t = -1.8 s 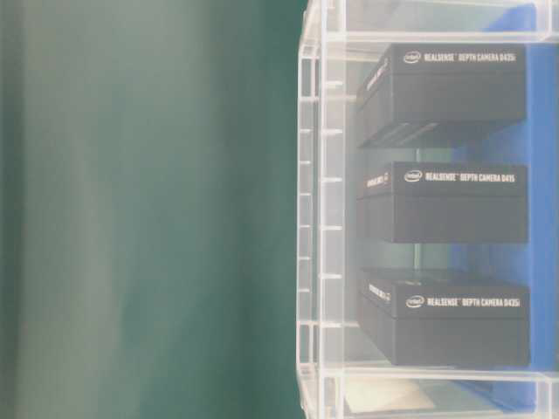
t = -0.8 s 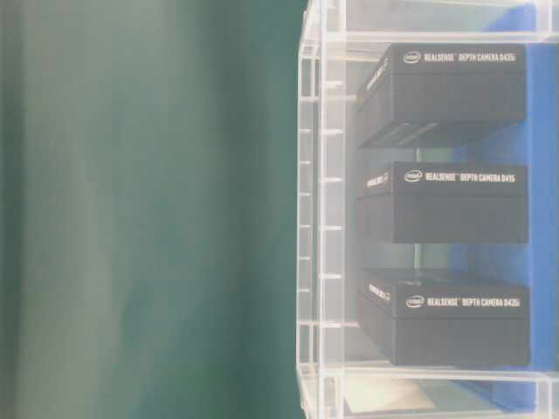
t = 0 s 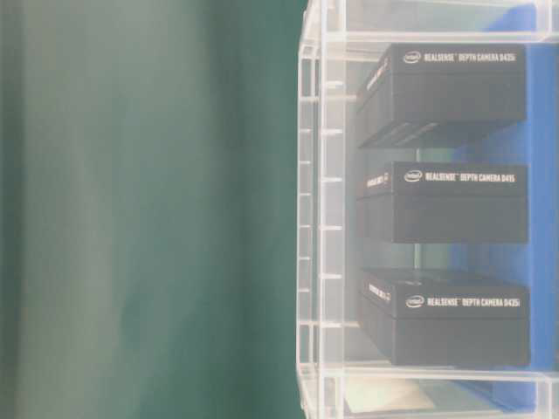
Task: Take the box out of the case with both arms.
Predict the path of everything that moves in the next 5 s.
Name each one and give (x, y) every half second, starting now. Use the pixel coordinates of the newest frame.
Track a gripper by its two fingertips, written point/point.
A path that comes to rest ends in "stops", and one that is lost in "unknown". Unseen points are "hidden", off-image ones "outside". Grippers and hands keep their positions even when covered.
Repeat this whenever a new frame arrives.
left gripper: outside outside outside outside outside outside outside outside outside (184, 375)/(191, 417) (197, 323)/(203, 387)
right gripper: outside outside outside outside outside outside outside outside outside (228, 102)/(237, 28) (233, 121)/(242, 47)

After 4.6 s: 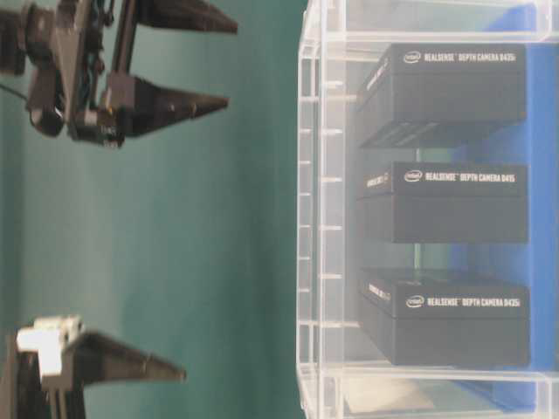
left gripper: (184, 375)/(191, 417) (201, 306)/(207, 376) (211, 267)/(217, 348) (220, 266)/(225, 345) (222, 265)/(227, 345) (223, 265)/(228, 345) (231, 265)/(236, 345) (241, 265)/(246, 345) (267, 266)/(272, 346) (342, 273)/(346, 352) (388, 269)/(391, 345)
right gripper: (228, 102)/(237, 28) (235, 127)/(244, 53) (239, 140)/(250, 67) (244, 141)/(254, 68) (247, 141)/(256, 68) (247, 141)/(257, 68) (251, 142)/(260, 69) (256, 143)/(264, 70) (279, 147)/(284, 73) (341, 142)/(347, 68) (378, 142)/(384, 70)

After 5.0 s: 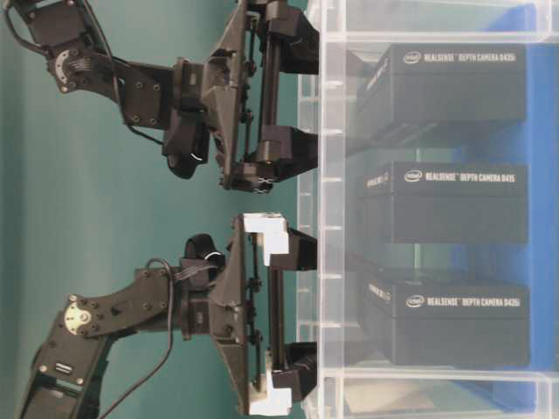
black camera box: (438, 94) (439, 100) (440, 106) (440, 100) (439, 93) (424, 91) (360, 97) (263, 98) (135, 92) (121, 96) (119, 96)
black camera box: (444, 317) (444, 316) (444, 314) (444, 315) (444, 315) (425, 314) (339, 312) (216, 321) (113, 328) (93, 328) (91, 328)
left gripper: (389, 269)/(391, 345) (391, 268)/(395, 344) (394, 266)/(399, 342) (395, 271)/(399, 342) (395, 274)/(398, 341) (377, 273)/(380, 341) (293, 273)/(297, 340) (176, 278)/(181, 345) (81, 283)/(86, 352) (63, 280)/(67, 353) (60, 280)/(65, 353)
right gripper: (378, 142)/(384, 70) (381, 148)/(390, 75) (384, 153)/(395, 81) (385, 145)/(394, 73) (386, 137)/(392, 64) (371, 136)/(375, 63) (309, 141)/(315, 71) (212, 142)/(219, 68) (95, 133)/(101, 59) (80, 138)/(87, 62) (79, 139)/(85, 63)

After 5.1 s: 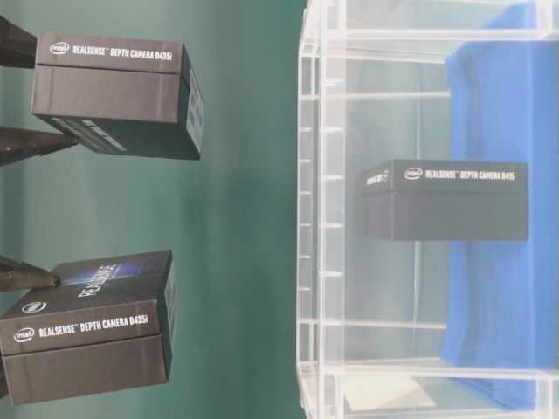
black camera box: (119, 96) (119, 96) (119, 96) (114, 94) (97, 75) (74, 44) (66, 7) (58, 0) (64, 0) (66, 0) (95, 0)
black camera box: (91, 328) (91, 328) (91, 328) (91, 330) (81, 349) (64, 379) (47, 413) (44, 417) (47, 417) (65, 417) (119, 417)
left gripper: (60, 280)/(65, 353) (60, 280)/(65, 353) (60, 280)/(64, 353) (58, 280)/(62, 355) (38, 295)/(41, 378) (6, 320)/(6, 413) (0, 402)/(0, 417) (0, 412)/(0, 417) (0, 410)/(0, 417) (0, 414)/(0, 417) (32, 417)/(42, 417)
right gripper: (79, 139)/(85, 63) (79, 139)/(85, 63) (79, 139)/(85, 63) (72, 139)/(78, 60) (45, 126)/(49, 39) (7, 102)/(7, 6) (0, 25)/(0, 0) (0, 5)/(0, 0) (0, 9)/(0, 0) (0, 11)/(0, 0) (7, 6)/(12, 0)

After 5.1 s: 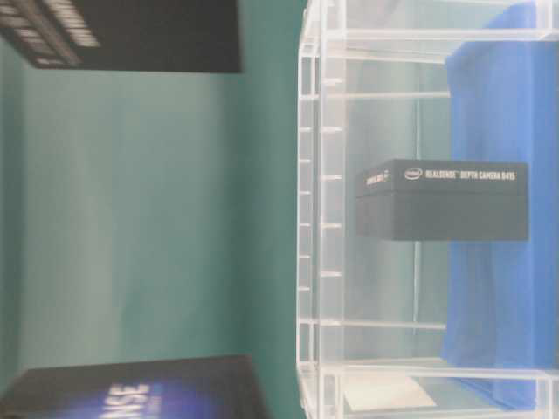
black camera box: (101, 0) (362, 6) (541, 35) (557, 52) (557, 58) (557, 79) stops
black camera box: (129, 417) (394, 417) (557, 417) (557, 417) (557, 410) stops
left gripper: (39, 417)/(51, 417) (298, 416)/(309, 417) (488, 410)/(495, 417) (557, 371)/(557, 417) (557, 343)/(557, 417) (538, 348)/(540, 417) (394, 358)/(404, 417) (134, 342)/(142, 417) (60, 337)/(67, 417) (61, 338)/(68, 417) (64, 348)/(71, 417)
right gripper: (9, 4)/(14, 0) (248, 44)/(254, 0) (468, 74)/(474, 0) (557, 86)/(557, 0) (557, 93)/(557, 0) (531, 109)/(535, 0) (367, 107)/(382, 0) (123, 78)/(136, 0) (51, 69)/(63, 0) (51, 68)/(63, 0) (53, 52)/(66, 0)

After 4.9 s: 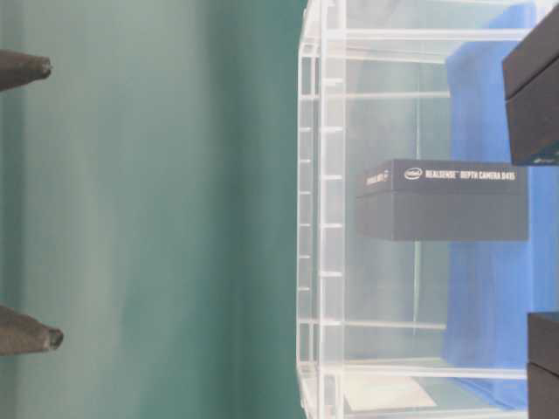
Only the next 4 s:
left gripper: (62, 337)/(69, 417) (72, 382)/(79, 417) outside outside outside outside outside outside outside
right gripper: (51, 66)/(63, 0) (62, 6)/(74, 0) outside outside outside outside outside outside outside

